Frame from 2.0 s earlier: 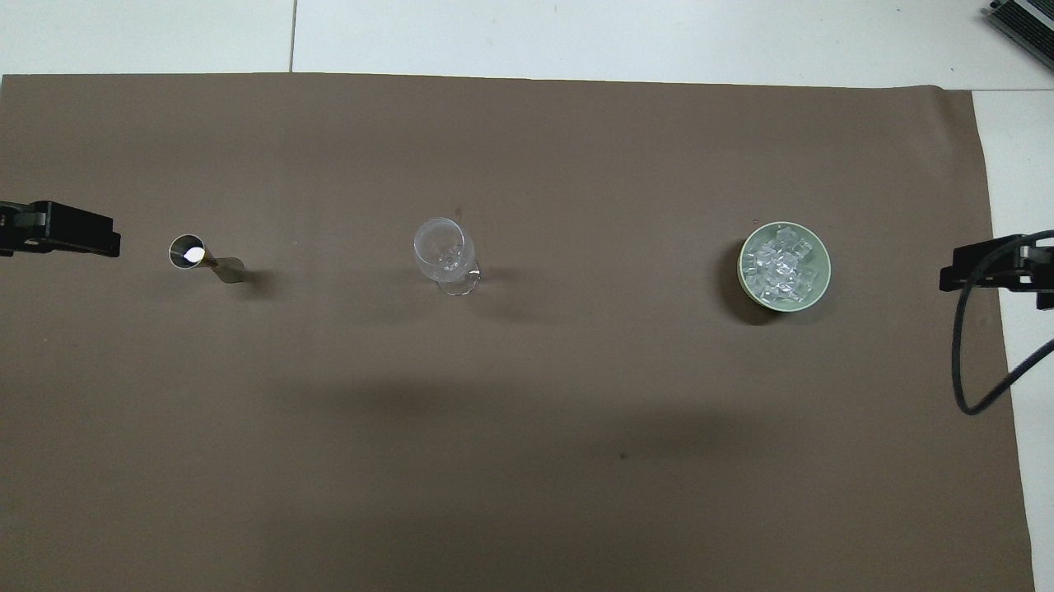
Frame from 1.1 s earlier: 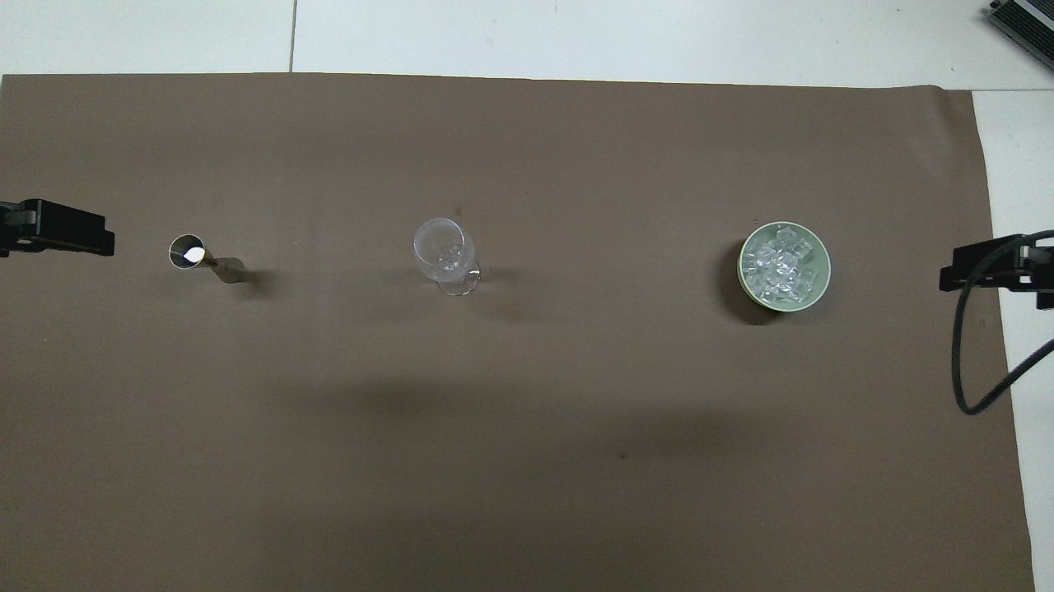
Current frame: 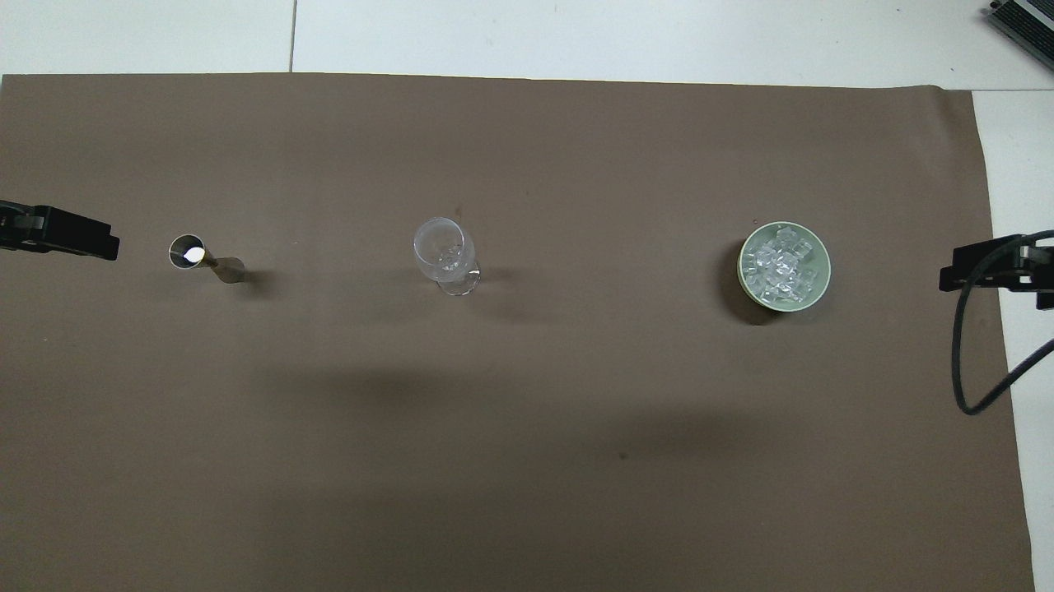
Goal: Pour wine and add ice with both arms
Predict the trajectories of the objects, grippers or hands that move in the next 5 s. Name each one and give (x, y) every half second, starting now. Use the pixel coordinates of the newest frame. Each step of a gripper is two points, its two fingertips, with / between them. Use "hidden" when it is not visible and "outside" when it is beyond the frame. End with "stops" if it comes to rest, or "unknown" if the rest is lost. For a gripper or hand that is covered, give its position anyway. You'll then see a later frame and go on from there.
robot's left gripper: (111, 253)/(28, 233) (57, 249)/outside (37, 259)/(6, 213) (63, 273)/(53, 220) (118, 286)/(121, 230) (142, 281)/(143, 226) (176, 289)/(178, 234) (194, 287)/(196, 234) (213, 287)/(215, 236) (218, 281)/(218, 236) (209, 280)/(207, 234)

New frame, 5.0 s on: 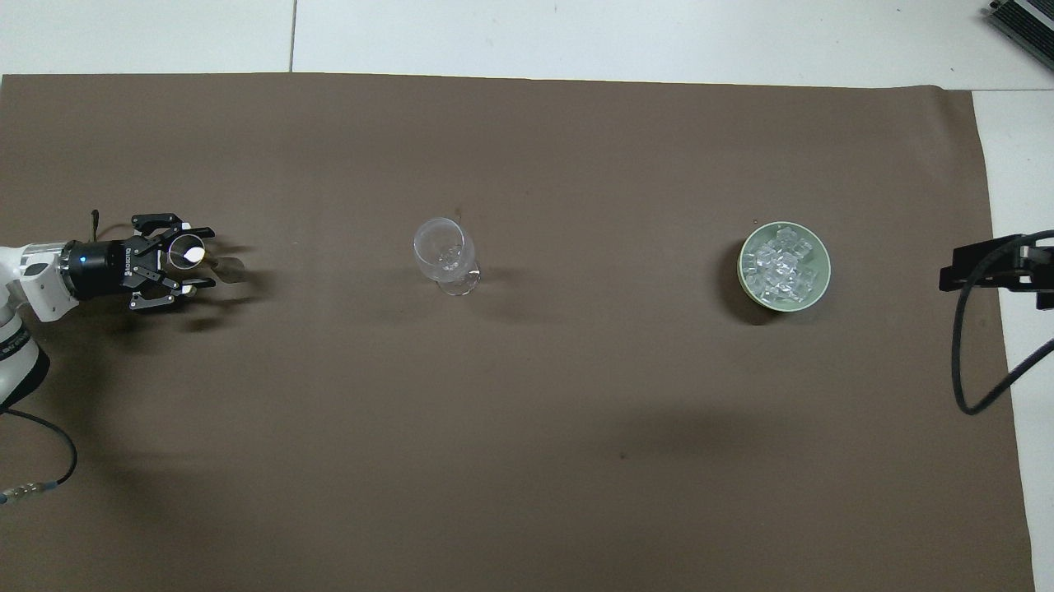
metal jigger: (206, 258) (206, 258) (206, 258) (206, 258) (206, 258) (206, 258) (206, 254) (212, 233) (236, 215) (253, 206) (337, 217)
robot's left gripper: (209, 279)/(207, 234) (214, 279)/(211, 234) (216, 274)/(214, 239) (216, 271)/(214, 244) (216, 270)/(215, 243) (217, 264)/(216, 248) (223, 259)/(222, 245) (226, 235)/(225, 221) (270, 217)/(270, 202) (331, 222)/(332, 207) (361, 233)/(361, 217)

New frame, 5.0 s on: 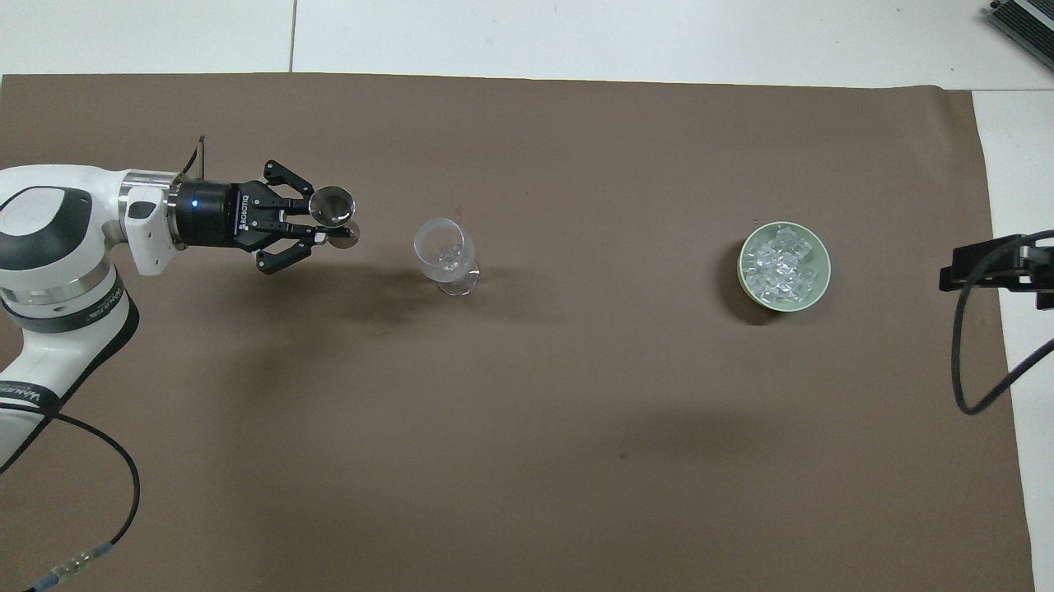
metal jigger: (336, 217) (371, 228) (369, 222) (380, 224) (383, 228) (390, 232) stops
robot's left gripper: (360, 233)/(361, 217) (380, 240)/(380, 224) (378, 233)/(377, 217) (389, 235)/(388, 220) (385, 242)/(384, 226) (390, 246)/(390, 230) (389, 246)/(388, 231) (386, 249)/(385, 233) stops

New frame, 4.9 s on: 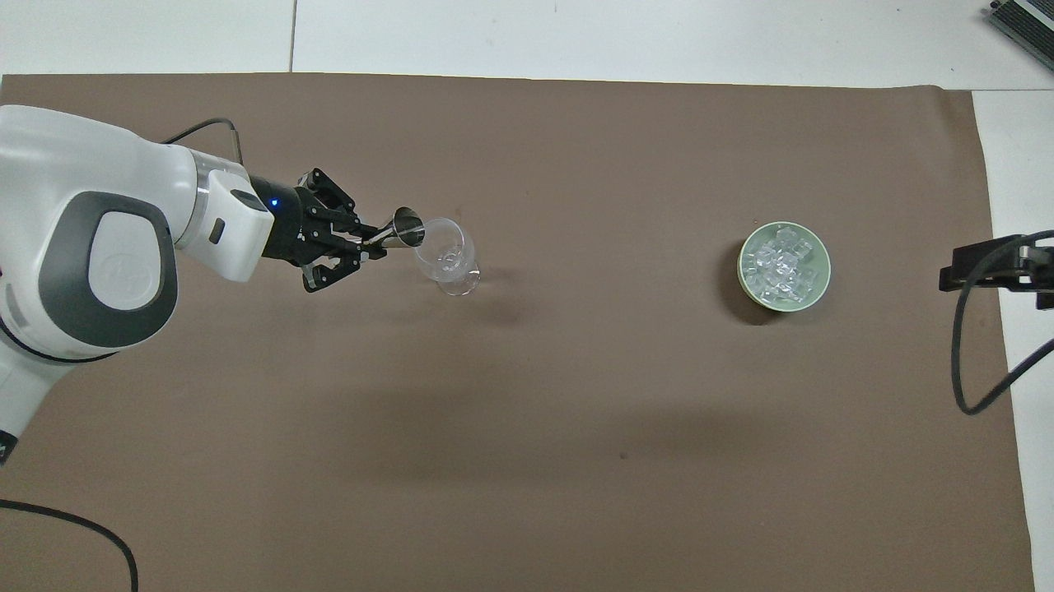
metal jigger: (392, 233) (395, 231) (395, 231) (393, 233) (398, 234) (404, 235) (403, 236) (395, 237) (402, 242) hidden (365, 224)
robot's left gripper: (382, 250)/(380, 234) (383, 247)/(382, 231) (380, 248)/(377, 232) (383, 254)/(380, 239) (381, 251)/(377, 236) (387, 253)/(383, 237) (383, 256)/(379, 240) (376, 255)/(372, 239) (377, 258)/(373, 242) (362, 249)/(358, 233) (274, 219)/(269, 203)
robot's right gripper: (1037, 297)/(946, 280) (1037, 297)/(946, 280) (1037, 297)/(946, 280) (1037, 297)/(946, 280) (1037, 297)/(946, 280) (1040, 298)/(949, 280) (1046, 289)/(955, 271) (1046, 289)/(956, 271) (1046, 288)/(956, 270) (1043, 290)/(953, 272) (1000, 279)/(915, 264)

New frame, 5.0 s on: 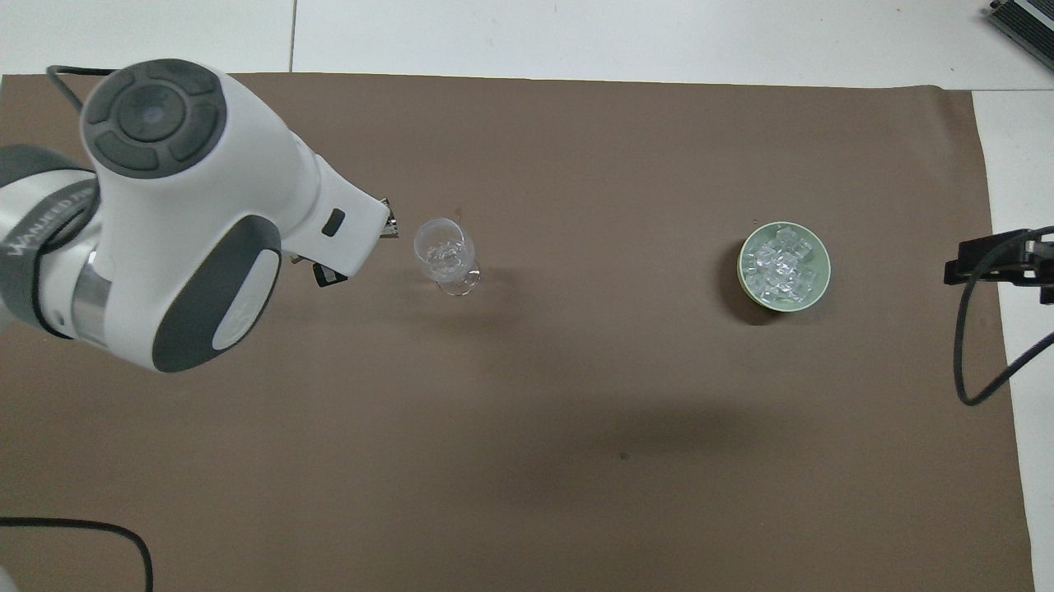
metal jigger: (369, 224) (214, 218) (148, 251) (148, 277) (148, 287) (156, 291) (161, 294) stops
robot's left gripper: (276, 220)/(271, 204) (191, 224)/(190, 209) (150, 270)/(151, 256) (168, 293)/(170, 279) (163, 295)/(164, 282) (171, 299)/(172, 285) (175, 301)/(175, 287) (157, 314)/(158, 272) (83, 307)/(84, 259) (29, 292)/(39, 238) (75, 252)/(72, 195)
robot's right gripper: (1002, 279)/(917, 264) (911, 249)/(838, 254) (871, 229)/(805, 236) (831, 247)/(771, 255) (818, 270)/(761, 278) (818, 269)/(763, 278) (808, 266)/(759, 274) (808, 260)/(761, 268) (804, 258)/(765, 265) (797, 259)/(771, 264) (791, 258)/(774, 261)

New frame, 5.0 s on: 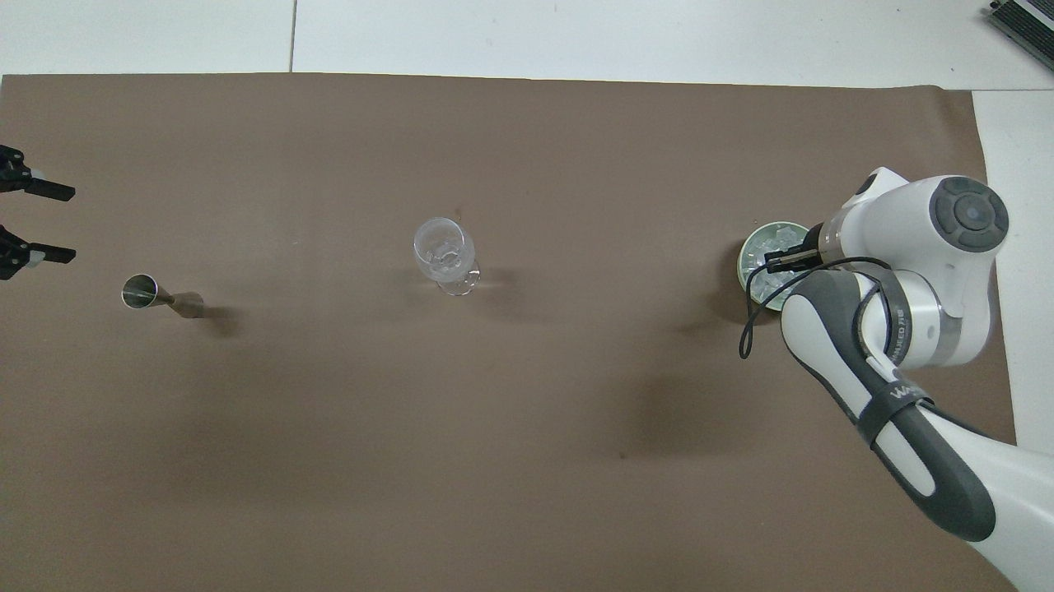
clear ice cube: hidden hidden (799, 250) (751, 246) (678, 246) (616, 243) hidden hidden hidden hidden hidden
robot's left gripper: (74, 253)/(71, 195) (121, 245)/(91, 200) (115, 237)/(50, 217) (90, 262)/(1, 264) (89, 264)/outside (99, 260)/(6, 265) (132, 266)/(37, 264) (139, 268)/(48, 267) (131, 263)/(39, 263) stops
robot's right gripper: (791, 258)/(774, 261) (791, 260)/(777, 262) (815, 240)/(800, 241) (759, 234)/(742, 232) (688, 240)/(672, 237) (558, 227)/(542, 221) (486, 216)/(469, 209) (453, 228)/(437, 221) (454, 233)/(438, 228) (440, 244)/(423, 238) (441, 243)/(423, 237)

